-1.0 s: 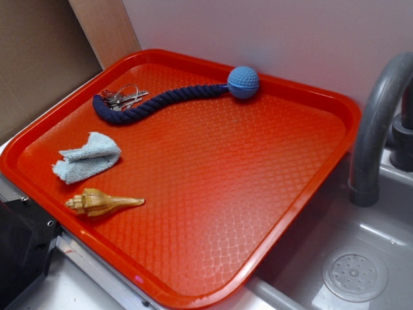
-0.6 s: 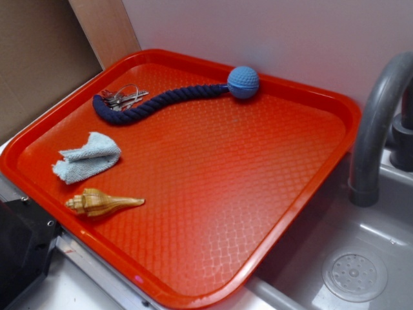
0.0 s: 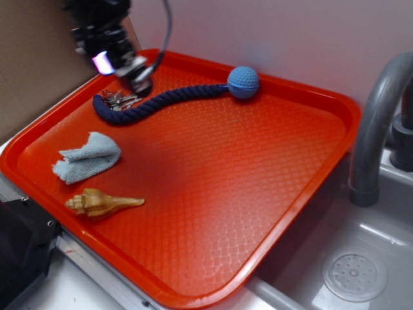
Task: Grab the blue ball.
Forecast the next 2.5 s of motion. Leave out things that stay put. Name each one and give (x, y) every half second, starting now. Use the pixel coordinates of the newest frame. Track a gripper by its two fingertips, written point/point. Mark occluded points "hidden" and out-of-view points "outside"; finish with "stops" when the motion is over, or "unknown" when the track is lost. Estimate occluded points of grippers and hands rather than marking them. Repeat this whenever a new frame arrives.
robot's right gripper: (116, 63)/(144, 78) (193, 52)/(219, 65) (221, 61)/(246, 78) (229, 70)/(254, 87) (230, 69)/(254, 86) (240, 73)/(255, 85)

